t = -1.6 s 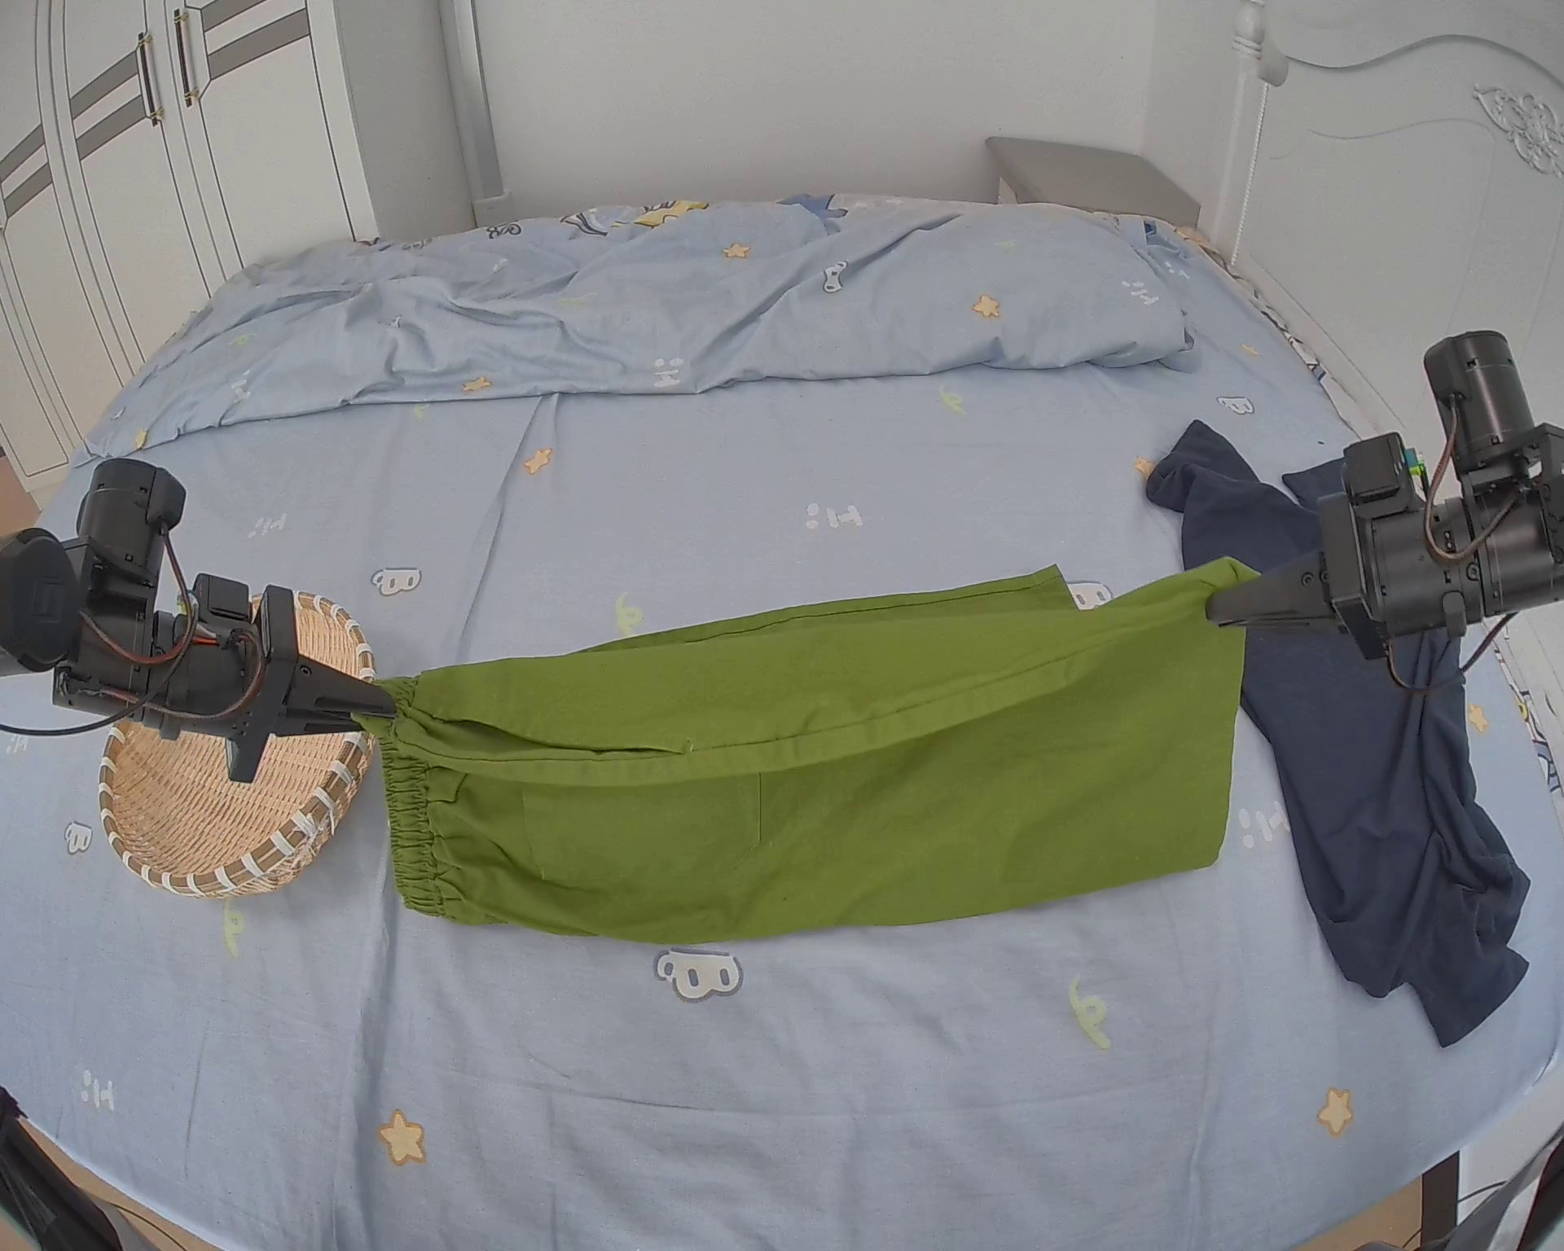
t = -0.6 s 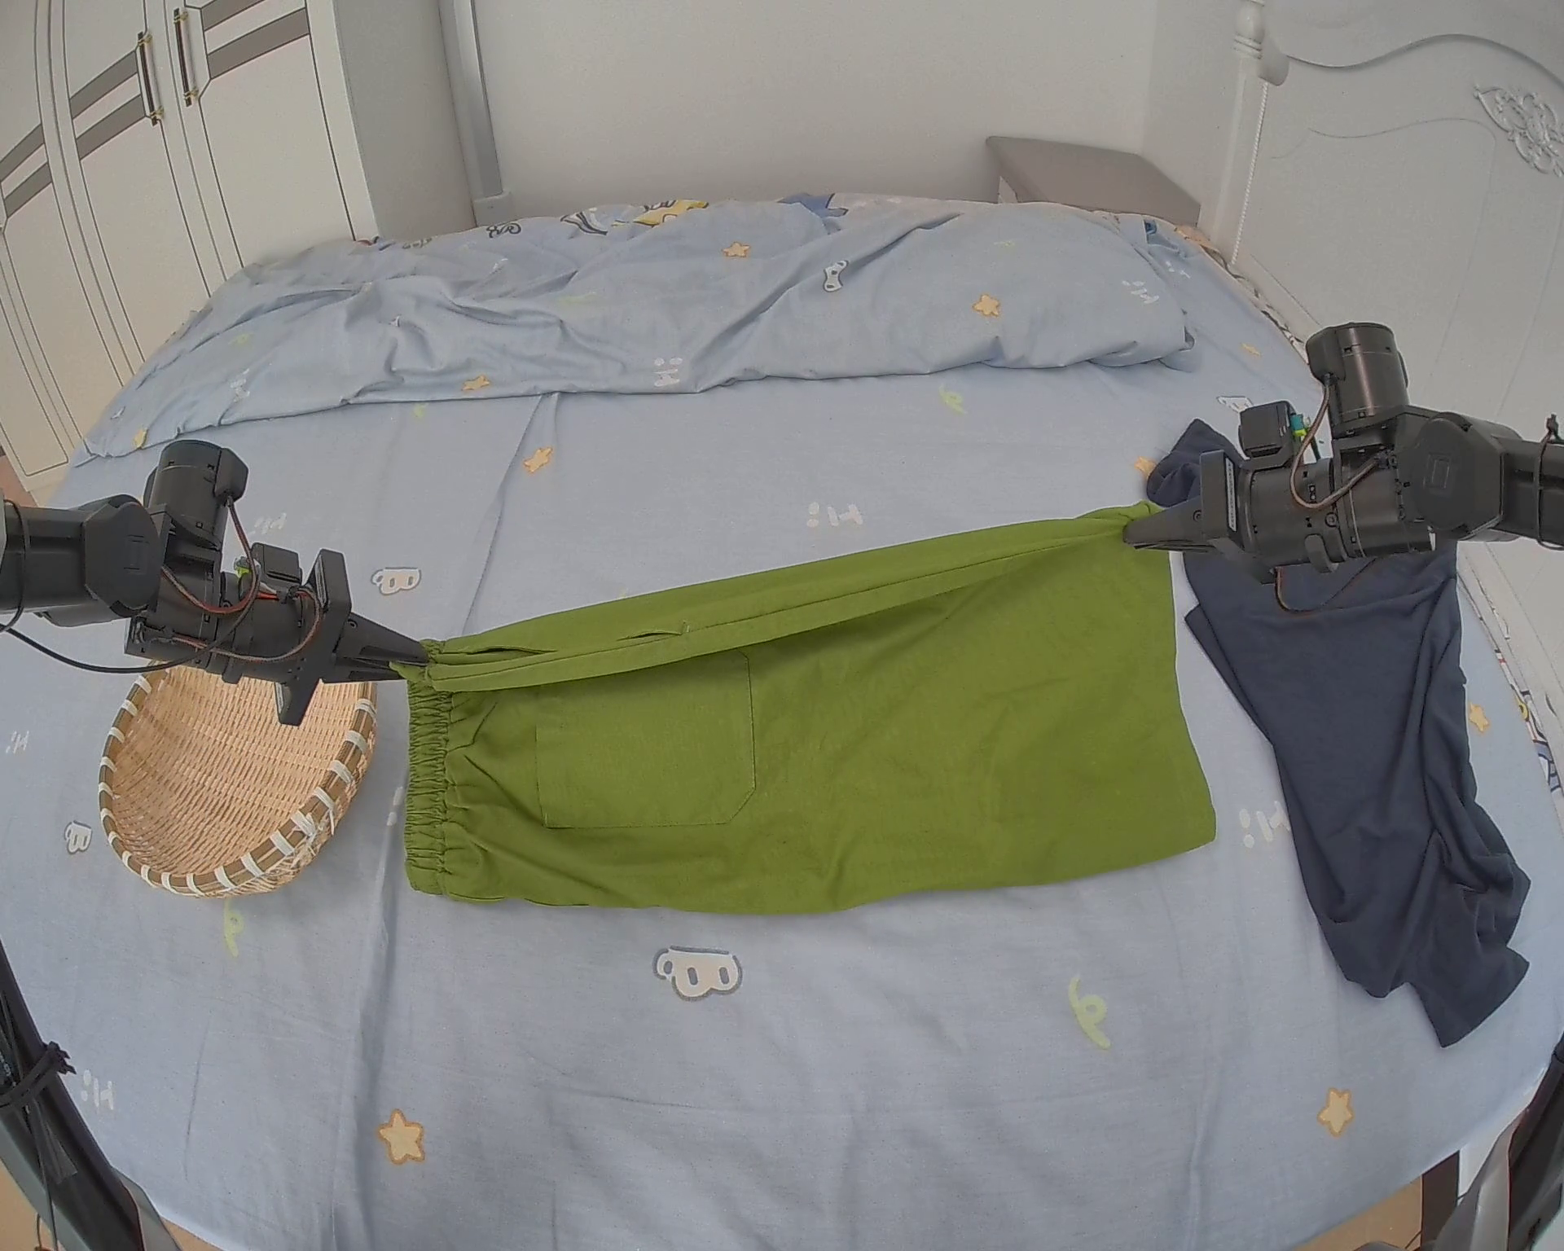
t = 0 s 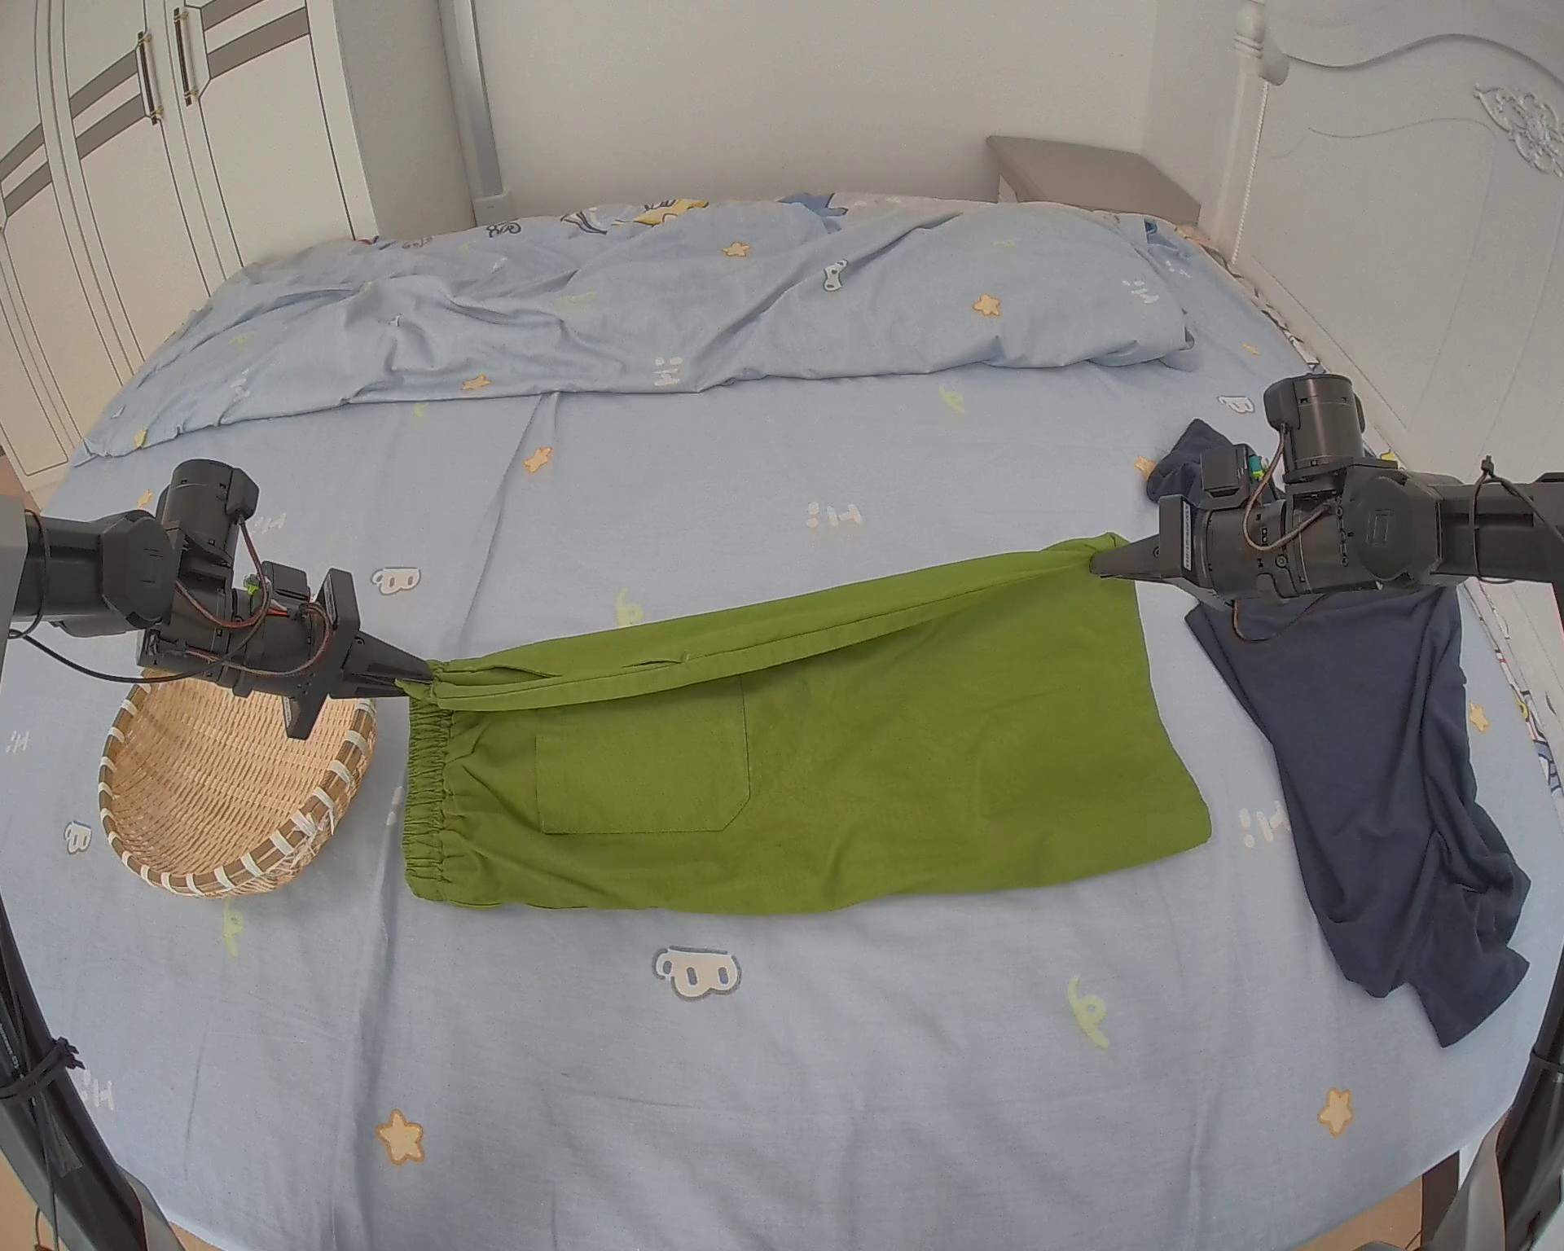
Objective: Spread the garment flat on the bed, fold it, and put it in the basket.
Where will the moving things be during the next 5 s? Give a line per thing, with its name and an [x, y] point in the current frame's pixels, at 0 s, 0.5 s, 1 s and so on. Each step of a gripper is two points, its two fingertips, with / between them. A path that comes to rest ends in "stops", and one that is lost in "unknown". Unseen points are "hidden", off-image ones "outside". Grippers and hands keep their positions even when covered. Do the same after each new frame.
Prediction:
robot's left gripper: [415, 676]/[420, 668] [394, 715]/[448, 624] [413, 731]/[471, 642] [430, 820]/[494, 755] [420, 830]/[483, 771] [436, 822]/[498, 773] [452, 813]/[511, 760] [472, 784]/[480, 777] [459, 771]/[467, 762] stops
robot's right gripper: [1093, 569]/[1100, 572] [1045, 584]/[1104, 605] [1058, 643]/[1124, 667] [1114, 663]/[1171, 695] [1113, 670]/[1169, 701] [1106, 675]/[1163, 705] [1104, 676]/[1161, 706] [1109, 675]/[1167, 706] [1123, 715]/[1187, 739] [1075, 746]/[1134, 769] [1040, 756]/[1091, 787]

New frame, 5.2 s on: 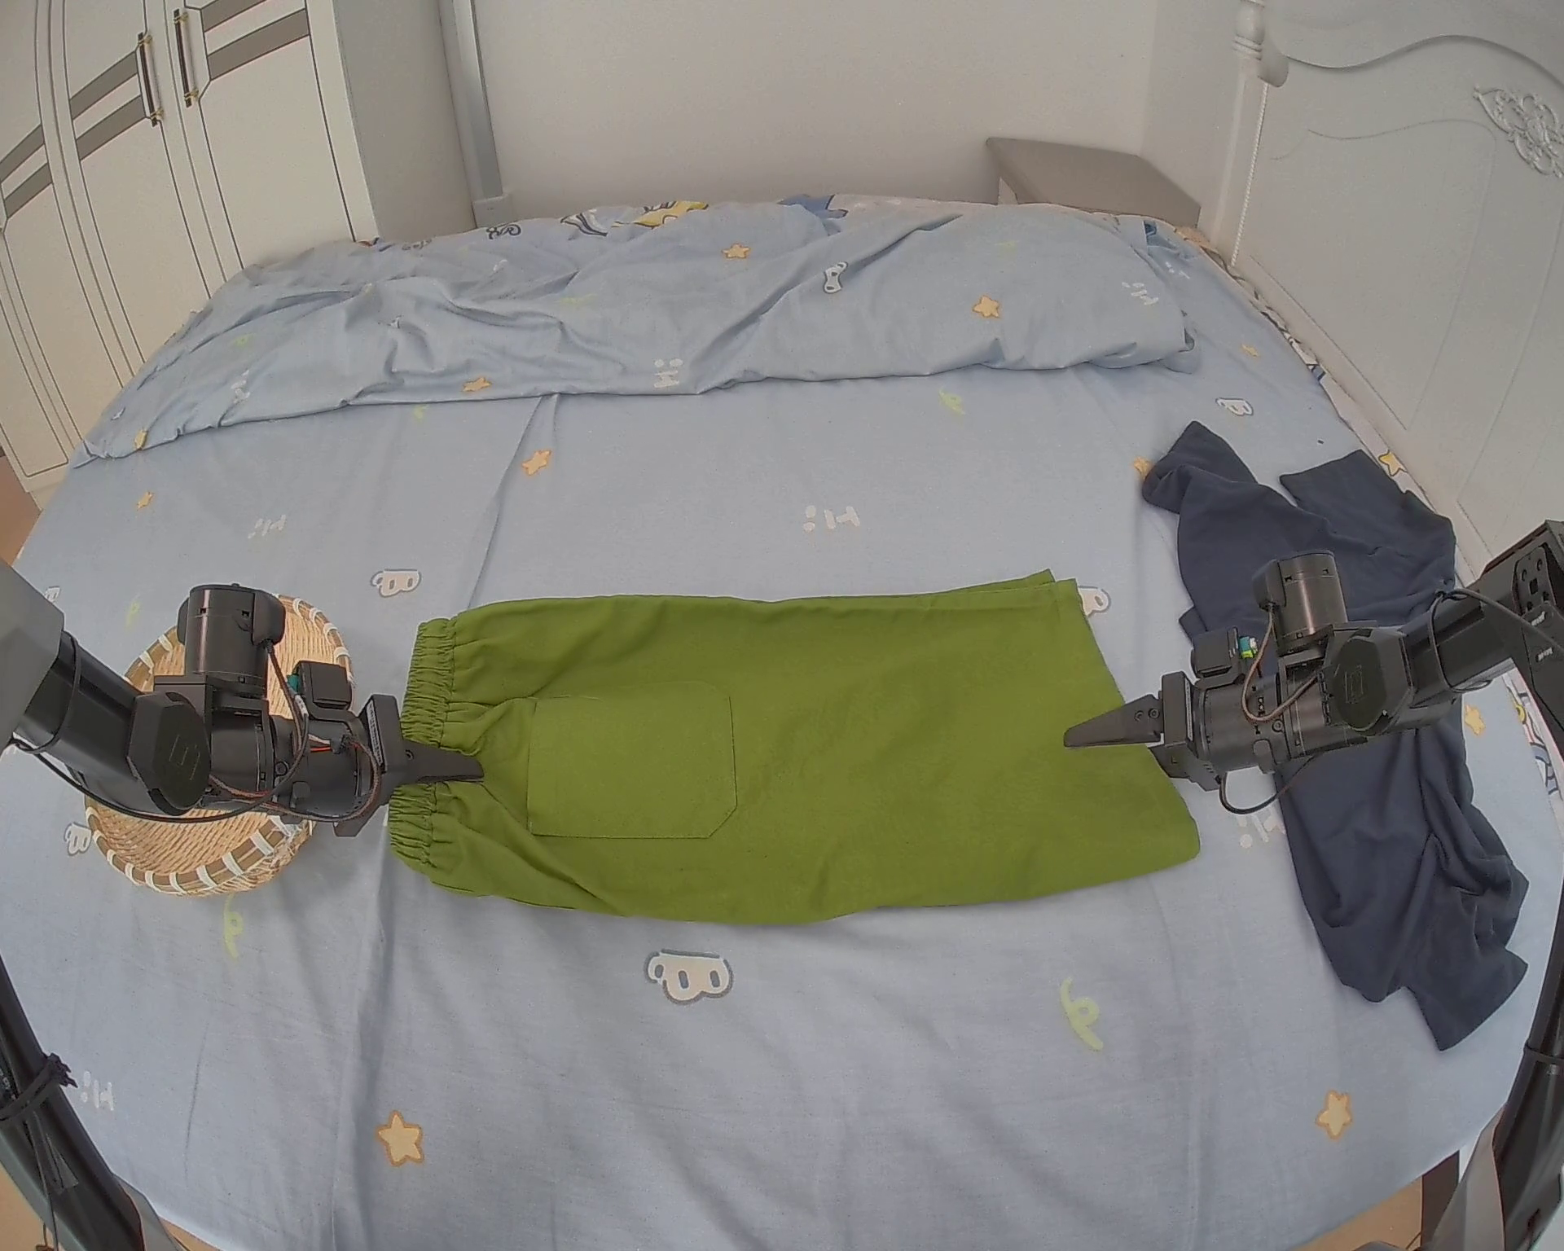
green shorts: [785, 750] [792, 755] [793, 846] [795, 937] [797, 1029] [760, 1026] [744, 1014] [729, 1002] [713, 990] [766, 998] [819, 1007]
robot's left gripper: [462, 770]/[470, 762] [459, 781]/[467, 772] [430, 855]/[439, 846] [420, 1027]/[430, 1022] [417, 1075]/[428, 1072] [368, 1038]/[378, 1034] [266, 968]/[278, 964] [279, 906]/[293, 901] [447, 916]/[470, 916] [723, 973]/[754, 979] [852, 1010]/[883, 1016]
robot's right gripper: [1061, 749]/[1098, 776] [1100, 773]/[1104, 777] [1160, 813]/[1165, 817] [1170, 1000]/[1175, 1001] [1159, 1023]/[1171, 1026] [1175, 962]/[1209, 977] [1218, 801]/[1241, 842] [1224, 786]/[1246, 826] [1224, 790]/[1247, 829] [1217, 799]/[1242, 838] [1206, 813]/[1234, 851]

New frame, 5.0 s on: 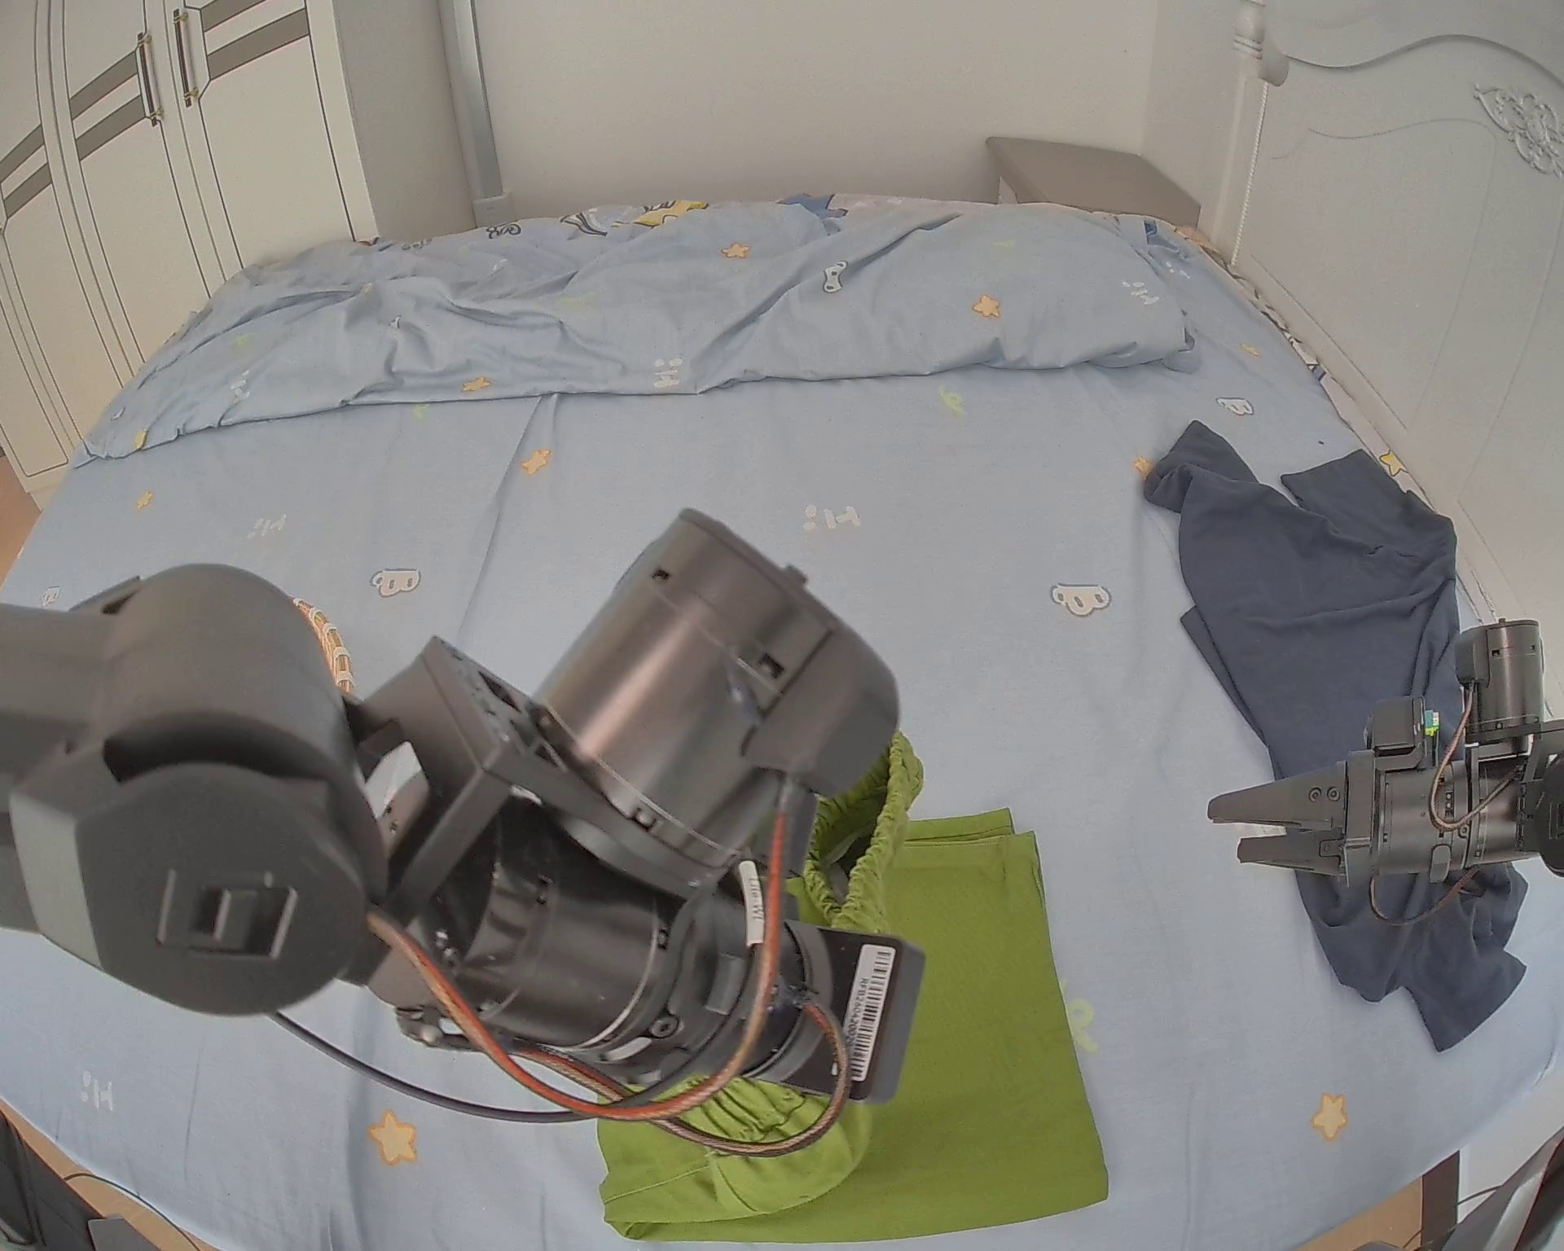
green shorts: [819, 1007] [828, 1015] [837, 1023] [845, 1031] [845, 1031] [845, 1031] [807, 1003] [742, 957] [678, 911] [635, 868] [610, 844]
woven wicker basket: [220, 743] [220, 743] [220, 743] [220, 743] [220, 743] [220, 743] [220, 743] [220, 743] [220, 743] [246, 747] [300, 755]
robot's left gripper: [852, 1010]/[883, 1016] [900, 1033]/[1052, 1056] [858, 919]/[1035, 890] [618, 939]/[714, 894] [618, 1023]/[705, 995] [687, 1033]/[775, 1004] [726, 1052]/[792, 1033] [739, 1026]/[747, 1022] [631, 918]/[640, 913] [561, 789]/[570, 783] [562, 792]/[571, 786]
robot's right gripper: [1206, 813]/[1234, 851] [1202, 819]/[1231, 855] [1189, 836]/[1219, 869] [1176, 871]/[1201, 889] [1183, 888]/[1203, 897] [1184, 886]/[1204, 895] [1184, 884]/[1204, 894] [1196, 835]/[1219, 856] [1233, 756]/[1256, 798] [1241, 741]/[1263, 786] [1241, 738]/[1263, 784]

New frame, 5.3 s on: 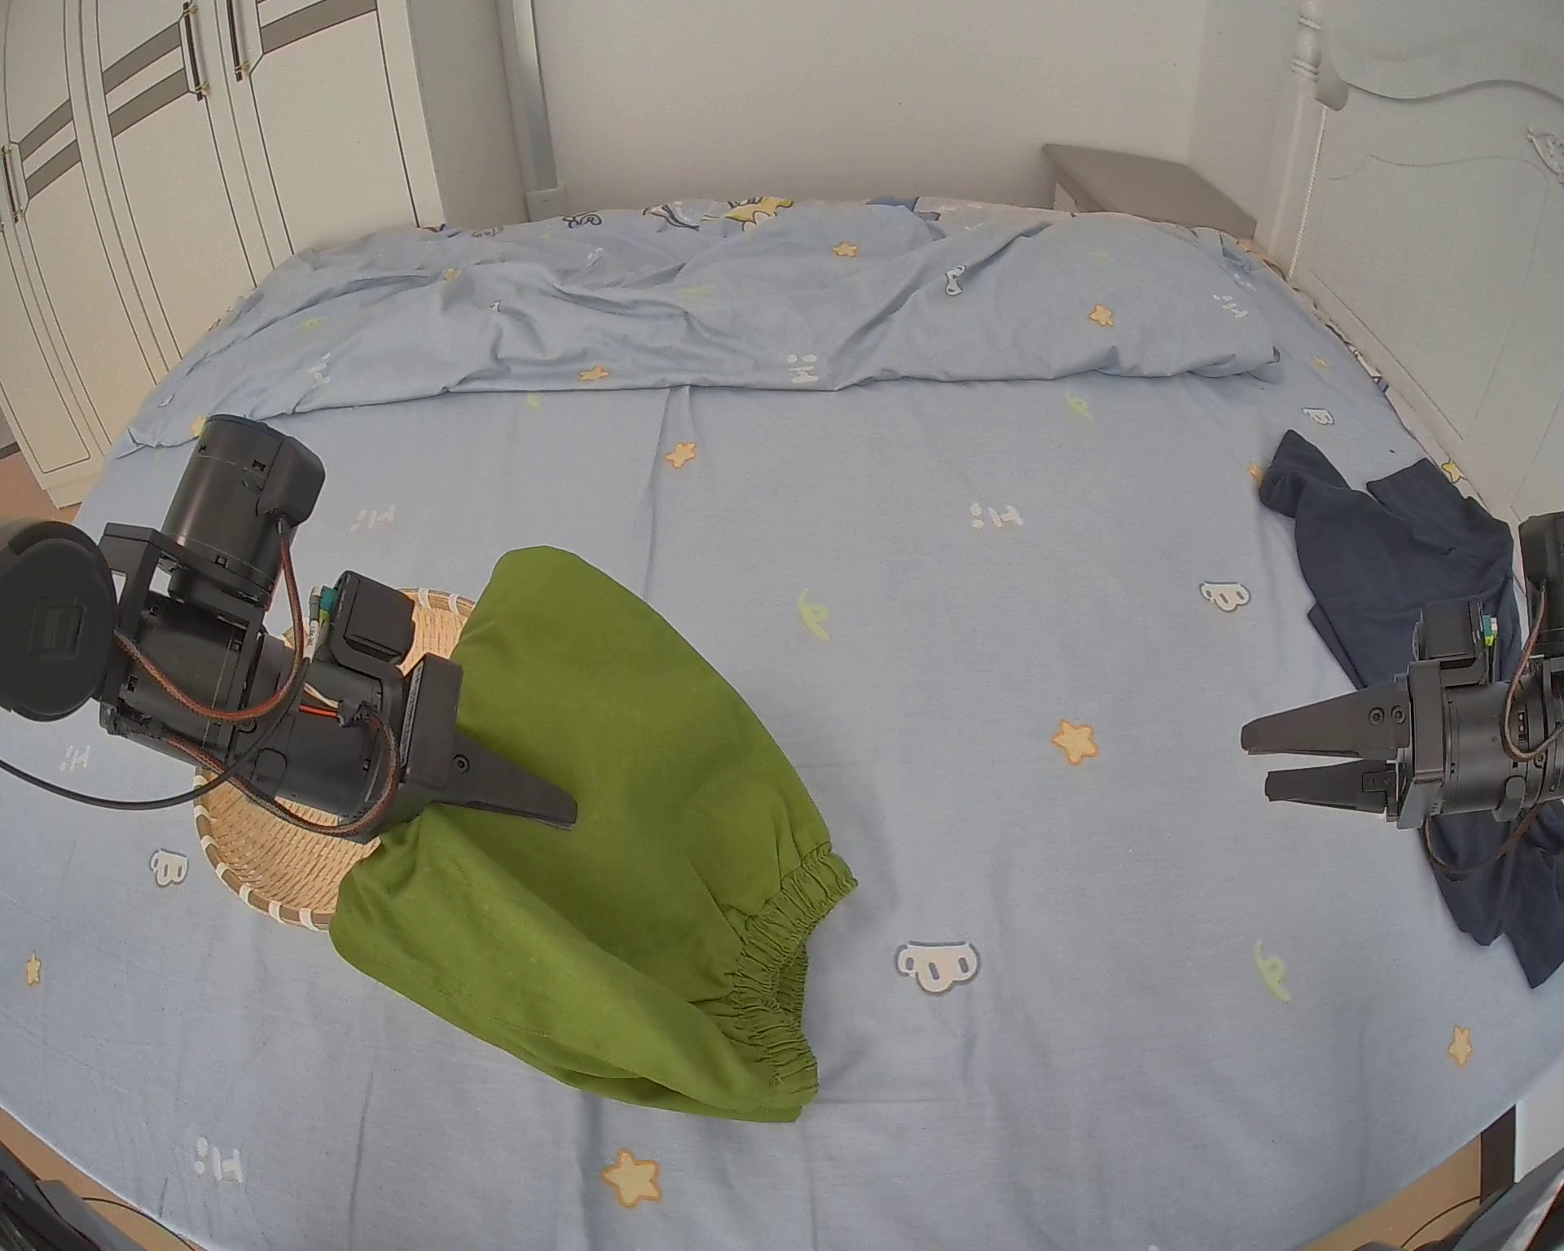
green shorts: [604, 845] [560, 763] [503, 725] [443, 724] [425, 725] stops
woven wicker basket: [357, 762] [384, 773] [390, 777] stops
robot's left gripper: [559, 800]/[567, 796] [515, 720]/[523, 717] [371, 509]/[377, 505] [339, 701]/[344, 697] [350, 756]/[356, 750] [348, 789]/[374, 767] [246, 833]/[338, 759] [96, 804]/[183, 709] [41, 1089]/[71, 1072] [61, 1037]/[137, 1072] [77, 1053]/[187, 1107]
robot's right gripper: [1240, 741]/[1262, 787] [1237, 745]/[1259, 789] [1235, 749]/[1257, 792] [1235, 750]/[1257, 793] [1224, 768]/[1247, 806] [1218, 776]/[1242, 812] [1216, 784]/[1240, 818] [1307, 984]/[1318, 944] [1402, 1195]/[1406, 1089] [1427, 1125]/[1478, 1047] [1484, 1028]/[1560, 985]

